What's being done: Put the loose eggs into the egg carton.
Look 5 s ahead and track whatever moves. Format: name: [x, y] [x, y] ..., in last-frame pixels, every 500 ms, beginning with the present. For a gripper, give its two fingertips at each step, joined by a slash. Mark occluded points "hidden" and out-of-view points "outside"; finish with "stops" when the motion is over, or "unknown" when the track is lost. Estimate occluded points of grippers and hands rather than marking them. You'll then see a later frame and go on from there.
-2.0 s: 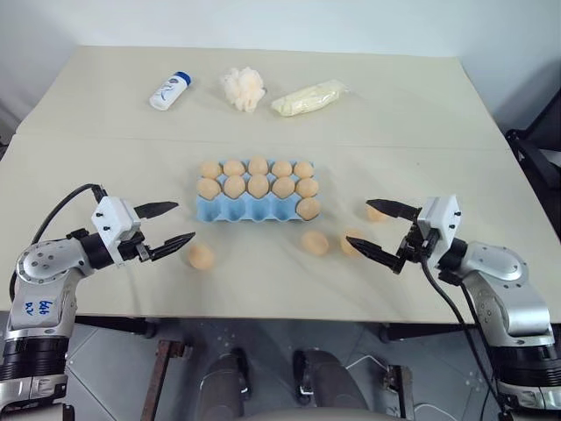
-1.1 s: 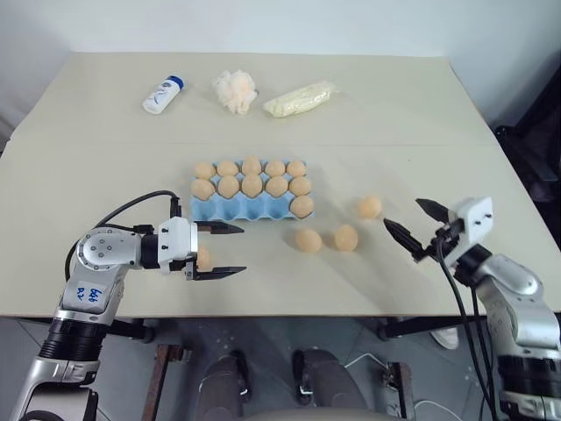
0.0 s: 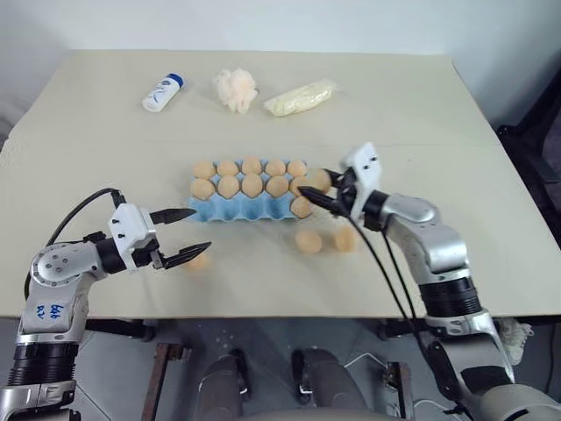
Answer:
brown egg: [319, 181] [278, 203] [282, 206] [281, 205] [285, 205] [283, 205] [280, 205] [281, 205] [281, 205] [278, 205] [273, 205]
brown egg: [346, 239] [345, 240] [352, 242] [351, 240] [353, 240] [312, 226] [271, 212] [256, 207] [255, 207] [252, 207] [248, 208]
brown egg: [309, 241] [309, 241] [314, 242] [313, 241] [316, 242] [314, 242] [313, 241] [313, 242] [312, 242] [302, 238] [280, 229]
left gripper: [197, 211]/[211, 243] [190, 214]/[206, 245] [224, 212]/[235, 245] [237, 220]/[244, 253] [224, 222]/[233, 254] [208, 220]/[221, 251] [192, 218]/[208, 247] [216, 213]/[231, 243] [231, 217]/[243, 248] [217, 219]/[230, 249] [187, 218]/[204, 246]
right gripper: [320, 169]/[297, 188] [287, 178]/[263, 206] [381, 199]/[355, 230] [385, 223]/[362, 255] [346, 227]/[335, 249] [309, 204]/[296, 232] [272, 180]/[257, 214] [339, 189]/[318, 223] [359, 224]/[340, 256] [313, 217]/[298, 244] [274, 217]/[266, 235]

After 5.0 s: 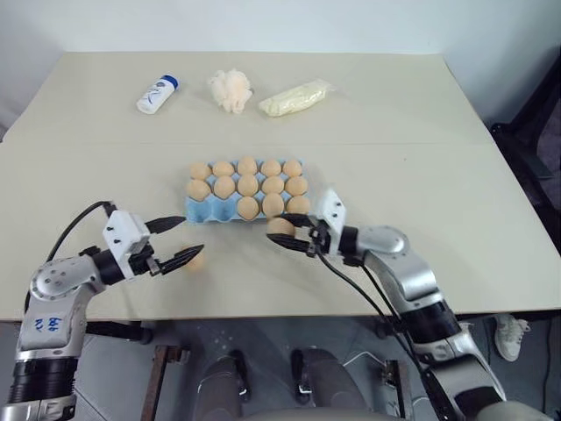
brown egg: [280, 229] [209, 203] [225, 208] [224, 208] [228, 207] [224, 209] [226, 208] [226, 207] [226, 206] [231, 205] [234, 204]
brown egg: [193, 259] [193, 259] [195, 260] [193, 257] [197, 256] [207, 256] [212, 239] [209, 236] [204, 246] [190, 204] [208, 203]
left gripper: [187, 218]/[204, 246] [158, 228]/[181, 251] [175, 223]/[196, 247] [211, 219]/[225, 248] [149, 248]/[168, 274] [199, 243]/[216, 268] [200, 243]/[213, 256] [201, 234]/[219, 253] [211, 228]/[231, 245] [199, 188]/[217, 204] [207, 180]/[230, 202]
right gripper: [274, 217]/[266, 235] [200, 189]/[192, 211] [256, 181]/[245, 223] [327, 214]/[316, 255] [312, 224]/[309, 268] [304, 220]/[302, 265] [304, 220]/[299, 265] [303, 220]/[297, 264] [300, 221]/[293, 265] stops

